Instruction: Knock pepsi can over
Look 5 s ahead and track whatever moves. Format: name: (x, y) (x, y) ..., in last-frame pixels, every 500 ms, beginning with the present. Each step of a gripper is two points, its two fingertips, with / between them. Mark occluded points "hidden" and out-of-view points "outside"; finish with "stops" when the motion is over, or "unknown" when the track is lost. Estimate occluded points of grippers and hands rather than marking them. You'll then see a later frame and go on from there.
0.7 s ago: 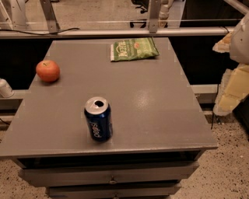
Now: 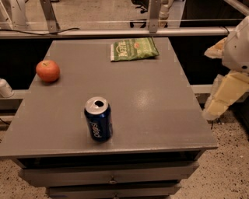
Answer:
blue pepsi can: (98, 119) (98, 119) (98, 119) (98, 119) (98, 119) (101, 116) (110, 104) (119, 93) (131, 78) (141, 71) (146, 90)
robot gripper with yellow fingers: (205, 54)/(207, 117) (178, 69)/(175, 127) (153, 82)/(145, 136) (133, 93)/(123, 147) (115, 98)/(101, 151) (105, 96)/(89, 145) (108, 88)/(98, 124) (111, 79)/(107, 103) (123, 65)/(120, 86) (133, 59)/(132, 82) (135, 81)/(139, 104)

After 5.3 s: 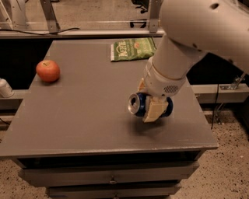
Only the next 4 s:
blue pepsi can: (151, 105) (152, 112) (153, 116) (152, 116) (151, 114) (150, 112) stops
robot gripper with yellow fingers: (139, 97)/(146, 120) (140, 104)/(148, 128) (140, 108)/(148, 131) (140, 108)/(148, 132) (140, 102)/(153, 137) (140, 94)/(160, 144) (151, 80)/(171, 135) (168, 64)/(185, 117) (185, 48)/(198, 100)

